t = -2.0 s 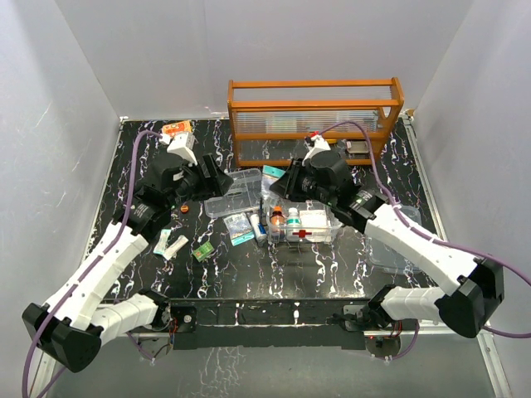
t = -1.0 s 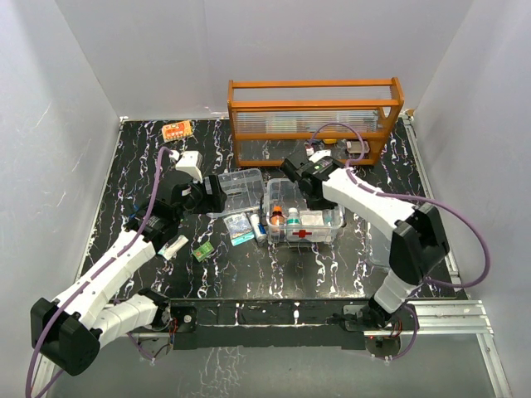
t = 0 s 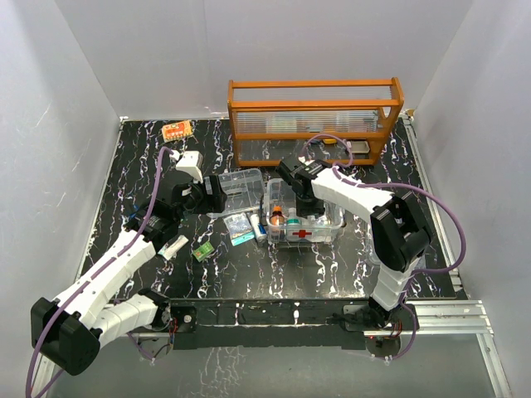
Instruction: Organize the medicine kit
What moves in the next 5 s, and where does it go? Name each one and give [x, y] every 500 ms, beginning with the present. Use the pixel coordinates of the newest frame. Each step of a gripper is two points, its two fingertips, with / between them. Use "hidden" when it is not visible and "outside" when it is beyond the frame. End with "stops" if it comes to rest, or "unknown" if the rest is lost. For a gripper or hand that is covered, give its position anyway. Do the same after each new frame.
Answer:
robot's left gripper: [202, 194]/[226, 195] [202, 194]/[226, 195] [204, 196]/[228, 196] [206, 198]/[230, 198] [208, 201]/[232, 201] [209, 202]/[232, 202] [209, 202]/[232, 202] [217, 217]/[231, 213] [221, 228]/[234, 223] [223, 225]/[235, 221] [228, 225]/[230, 224]
robot's right gripper: [308, 216]/[316, 216] [313, 211]/[322, 212] [312, 220]/[322, 222] [309, 220]/[319, 223] [310, 208]/[327, 211] [310, 213]/[324, 217] [313, 214]/[325, 219] [307, 190]/[321, 194] [304, 186]/[318, 190] [305, 191]/[319, 194] [304, 191]/[317, 193]

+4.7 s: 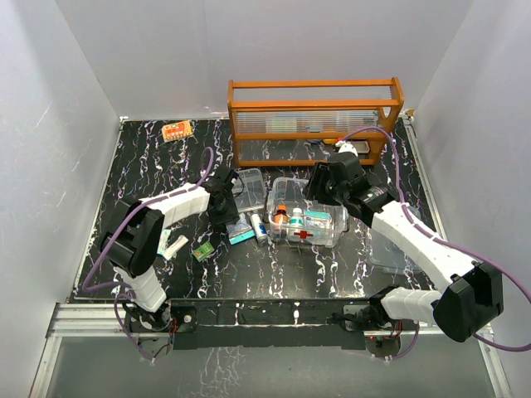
clear packet with teal header: [239, 228] [239, 216] [238, 204] [241, 196] [243, 196] [246, 197] [282, 190] [309, 202] [317, 214] [318, 217] [318, 219]
robot's left gripper: [224, 225]/[234, 222] [225, 227]/[228, 226] [225, 206]/[228, 205] [238, 186]/[241, 186] [242, 188]/[244, 188] [237, 188]/[247, 188] [208, 181]/[227, 179] [190, 189]/[213, 188] stops
robot's right gripper: [305, 191]/[318, 193] [296, 192]/[309, 194] [272, 192]/[287, 192] [248, 191]/[262, 190] [250, 185]/[260, 185] [250, 185]/[253, 185] [285, 173]/[289, 173] [320, 188]/[324, 189] [319, 200]/[323, 200] [319, 211]/[323, 210] [309, 221]/[316, 220]

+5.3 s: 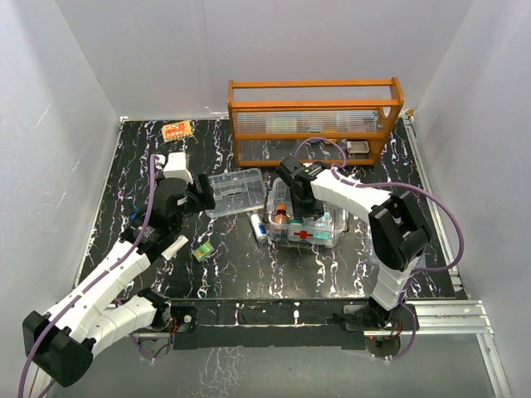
white and blue bandage roll: [258, 228] [258, 228] [258, 228] [258, 228] [258, 228] [258, 228] [258, 228] [258, 228] [259, 228] [253, 225] [239, 208]
robot's left gripper: [187, 189]/[212, 188] [189, 191]/[214, 190] [191, 193]/[216, 192] [191, 194]/[216, 192] [193, 196]/[218, 195] [190, 221]/[215, 214] [198, 236]/[220, 231] [239, 226]/[252, 220] [248, 228]/[257, 223] [251, 222]/[253, 221] [231, 198]/[232, 197]
robot's right gripper: [304, 220]/[314, 218] [305, 208]/[317, 207] [310, 215]/[319, 215] [307, 224]/[316, 224] [307, 224]/[317, 224] [306, 206]/[317, 207] [303, 190]/[315, 191] [302, 192]/[314, 193] [303, 193]/[314, 194] [301, 193]/[313, 194] [279, 198]/[294, 198]

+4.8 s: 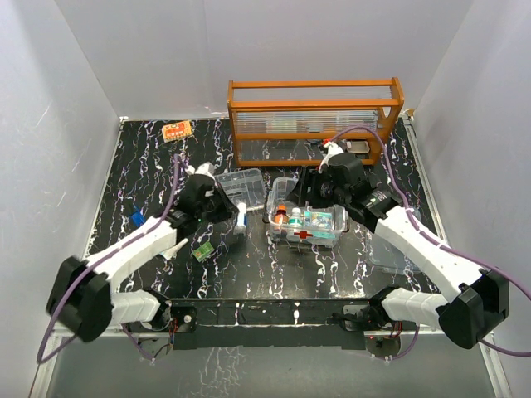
white and blue bandage roll: [241, 218] [237, 190] [253, 215] [262, 225] [264, 226] [264, 226] [254, 223] [243, 196] [255, 174] [262, 171] [277, 168]
robot's left gripper: [237, 210]/[238, 209] [232, 182]/[233, 182] [229, 167]/[231, 166] [230, 210]/[247, 208] [249, 231]/[261, 230] [256, 233]/[265, 232] [255, 231]/[257, 230] [235, 208]/[237, 208] [253, 189]/[255, 189] [257, 189]/[260, 190] [217, 188]/[236, 187]
robot's right gripper: [288, 196]/[304, 196] [260, 190]/[272, 190] [243, 177]/[254, 182] [261, 178]/[277, 185] [272, 182]/[288, 189] [273, 184]/[289, 190] [273, 183]/[290, 190] [263, 190]/[281, 193] [250, 186]/[263, 181] [257, 176]/[262, 174] [273, 167]/[279, 164]

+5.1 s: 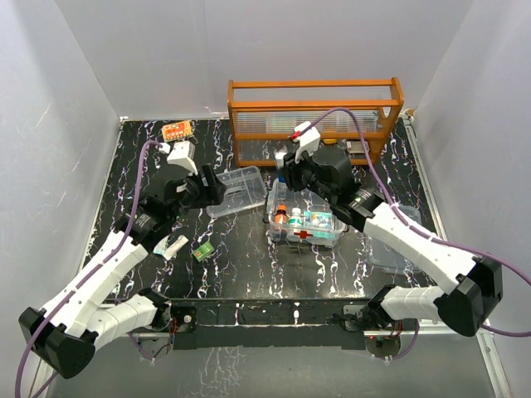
white and blue bandage roll: [281, 167] [291, 185] [299, 200] [298, 201] [298, 201] [297, 201] hidden hidden [297, 201] stops
robot's left gripper: [205, 187]/[225, 185] [197, 192]/[218, 191] [203, 195]/[225, 196] [203, 194]/[225, 194] [205, 195]/[227, 195] [205, 196]/[227, 195] [206, 201]/[228, 198] [190, 231]/[216, 222] [184, 255]/[211, 239] [188, 261]/[213, 245] [192, 258]/[209, 248]
robot's right gripper: [280, 169]/[286, 166] [294, 197]/[297, 190] [298, 203]/[300, 197] [295, 200]/[298, 192] [298, 199]/[304, 187] [291, 179]/[304, 174] [291, 193]/[300, 193] [291, 190]/[300, 191] [295, 175]/[307, 177] stops

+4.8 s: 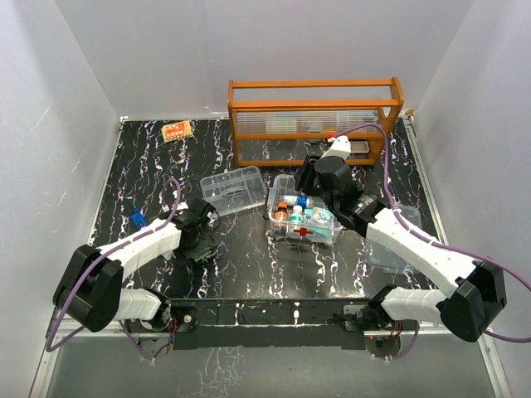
small green box: [203, 250] hidden hidden [226, 218] [227, 234] [227, 235] [227, 235] [227, 231] [228, 217] [228, 220] [229, 228]
robot's left gripper: [190, 259]/[210, 248] [195, 254]/[209, 246] [203, 214]/[220, 208] [215, 199]/[233, 197] [213, 204]/[234, 201] [210, 231]/[235, 222] [214, 241]/[237, 233] [215, 239]/[232, 234] [214, 217]/[232, 213] [214, 197]/[233, 193] [208, 226]/[234, 220]
robot's right gripper: [297, 174]/[308, 176] [300, 171]/[312, 173] [304, 172]/[316, 174] [307, 173]/[320, 175] stops

